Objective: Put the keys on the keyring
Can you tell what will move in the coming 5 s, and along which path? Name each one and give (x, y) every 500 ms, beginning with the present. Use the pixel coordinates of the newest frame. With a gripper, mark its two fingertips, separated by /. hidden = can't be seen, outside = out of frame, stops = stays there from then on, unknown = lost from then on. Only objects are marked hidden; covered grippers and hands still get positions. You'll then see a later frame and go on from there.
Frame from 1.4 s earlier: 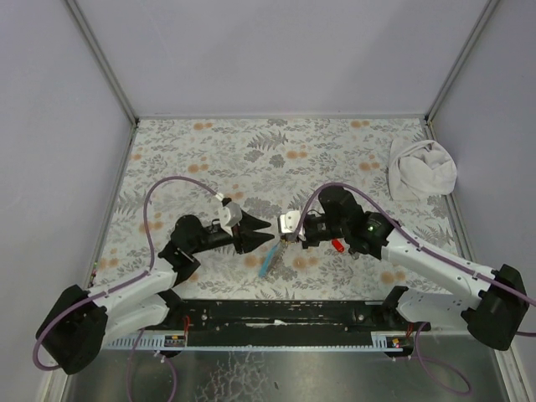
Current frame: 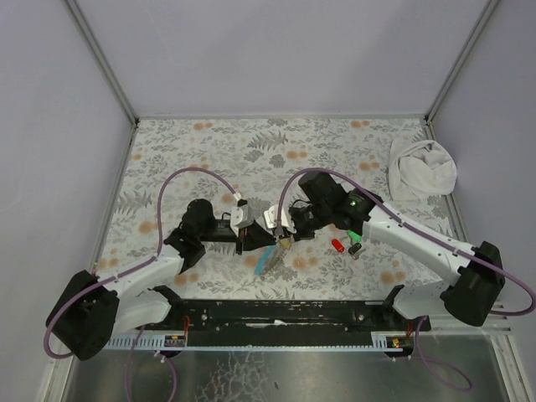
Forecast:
robot's left gripper: (277, 240)/(277, 242) (277, 246)/(277, 246) (272, 241)/(272, 242) (271, 234)/(271, 237) (273, 239)/(272, 243) (272, 230)/(272, 237) (274, 235)/(273, 240) (274, 238)/(274, 238) (273, 232)/(273, 232) (272, 233)/(272, 233) (268, 226)/(268, 226)

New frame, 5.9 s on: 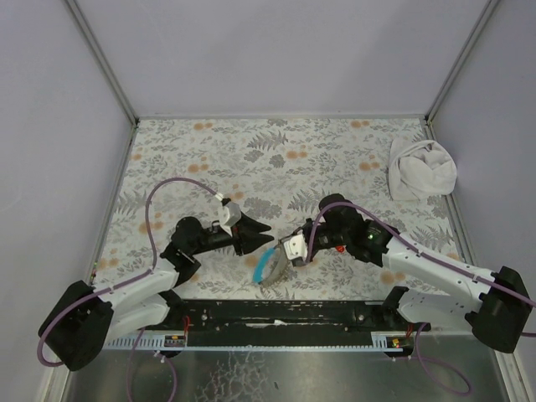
metal keyring with blue handle: (270, 265) (271, 265) (273, 269) (272, 268) (274, 263) (275, 258) stops
robot's left gripper: (273, 229)/(275, 236) (274, 236)/(276, 244) (280, 237)/(280, 246) (280, 246)/(280, 246) (280, 238)/(280, 238) (277, 233)/(277, 233) (277, 234)/(277, 234) (277, 235)/(277, 235) (273, 230)/(274, 236) (265, 226)/(267, 231) (268, 226)/(269, 226)
robot's right gripper: (280, 241)/(280, 241) (280, 241)/(280, 241) (280, 244)/(280, 244) (280, 245)/(280, 245) (285, 241)/(285, 241) (284, 247)/(283, 237) (282, 238)/(283, 227) (278, 236)/(278, 230) (280, 235)/(280, 235) stops

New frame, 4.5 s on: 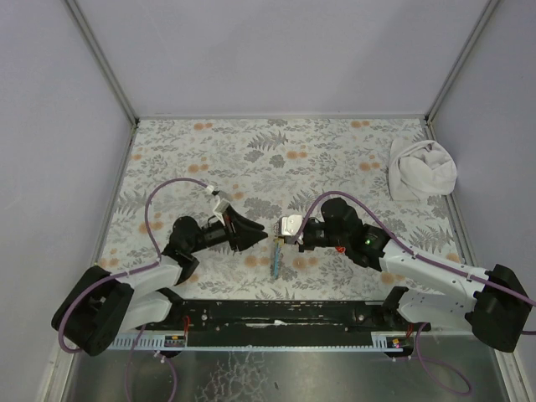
robot's left gripper: (265, 226)/(267, 231) (268, 226)/(269, 226) (272, 224)/(272, 224) (273, 227)/(274, 227) (275, 229)/(275, 229) (275, 228)/(276, 228) (275, 227)/(277, 229) (271, 234)/(274, 241) (273, 247)/(277, 254) (275, 250)/(280, 256) (275, 249)/(275, 249)

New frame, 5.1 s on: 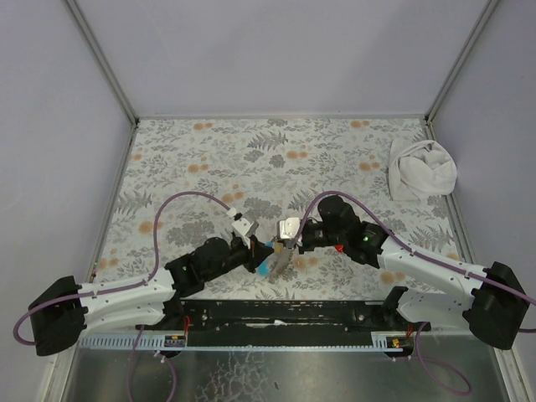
metal keyring with blue handle: (275, 259) (273, 248) stops
robot's right gripper: (278, 241)/(277, 238) (283, 238)/(283, 231) (285, 235)/(285, 228) (281, 230)/(284, 222) (283, 232)/(288, 227) (284, 228)/(287, 226) (284, 228)/(287, 225) (283, 230)/(286, 227) stops

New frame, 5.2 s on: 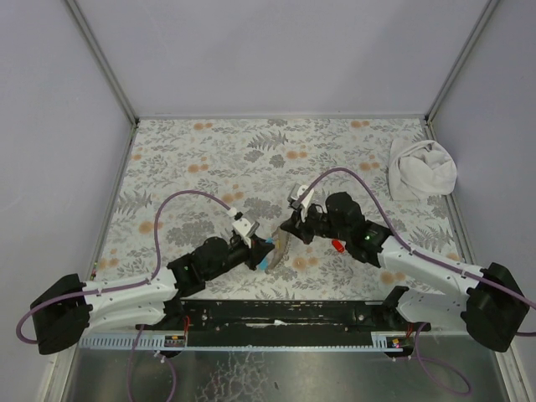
robot's left gripper: (275, 246)/(276, 246) (273, 243)/(274, 243) (275, 242)/(276, 243) (276, 245)/(277, 247) (264, 237)/(271, 245) (258, 229)/(261, 235) (259, 229)/(261, 235) (263, 228)/(265, 232) (267, 229)/(268, 232) (268, 231)/(268, 232) (266, 226)/(266, 226)
robot's right gripper: (281, 225)/(281, 225) (278, 223)/(278, 223) (277, 220)/(277, 220) (271, 221)/(271, 221) (272, 223)/(272, 223) (270, 222)/(270, 222) (269, 225)/(269, 225) (268, 226)/(268, 226) (267, 228)/(267, 228) (267, 229)/(267, 229) (269, 227)/(270, 224)

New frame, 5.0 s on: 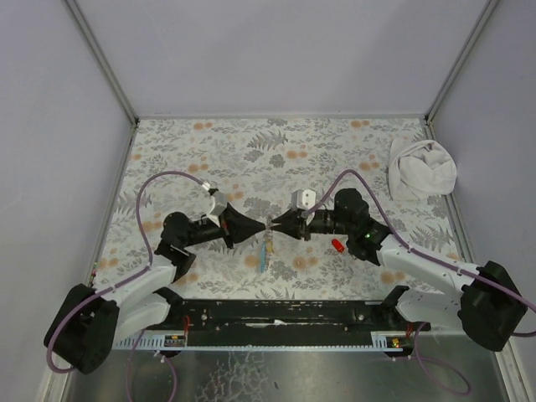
metal keyring with blue handle: (265, 248) (275, 237) (272, 243) (270, 250) (270, 257) (271, 259) (271, 258) (271, 255) (271, 251) stops
key with yellow tag: (269, 246) (278, 230) (273, 235) (269, 243) (268, 250) (269, 252) (270, 252) (271, 249) (276, 245) stops
robot's left gripper: (266, 225)/(266, 225) (272, 216)/(272, 216) (269, 222)/(269, 222) (268, 231)/(268, 231) (268, 235)/(268, 235) (268, 237)/(268, 237) (269, 238)/(269, 238) (269, 233)/(271, 237) (259, 232)/(263, 238) (265, 234)/(266, 238) (267, 233)/(268, 237)
robot's right gripper: (271, 228)/(272, 222) (282, 234)/(285, 221) (281, 238)/(282, 226) (272, 239)/(272, 229) (268, 239)/(266, 230) (268, 239)/(266, 233) (267, 238)/(267, 237) (270, 232)/(270, 232) stops

